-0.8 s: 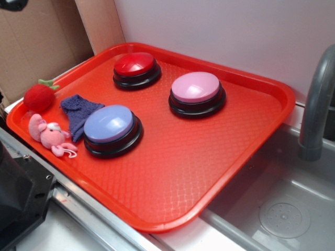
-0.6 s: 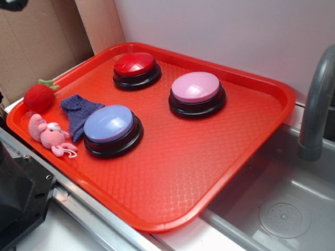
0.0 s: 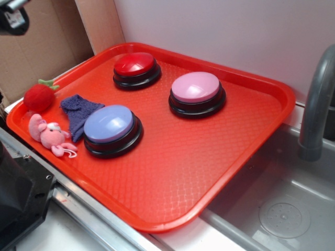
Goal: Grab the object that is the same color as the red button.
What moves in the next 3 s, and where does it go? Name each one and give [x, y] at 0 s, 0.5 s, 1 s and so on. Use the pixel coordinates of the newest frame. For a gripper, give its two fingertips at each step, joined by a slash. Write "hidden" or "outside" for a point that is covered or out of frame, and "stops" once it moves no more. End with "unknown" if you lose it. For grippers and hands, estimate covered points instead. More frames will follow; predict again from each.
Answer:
red plush radish with green leaves: [40, 97] [40, 97] [40, 97] [40, 97] [38, 97] [39, 95] [46, 66]
robot's right gripper: outside/[16, 32] outside/[22, 68] outside/[36, 80] [13, 100]/[49, 92] [24, 103]/[54, 96] [33, 102]/[54, 98] [41, 71]/[62, 71]

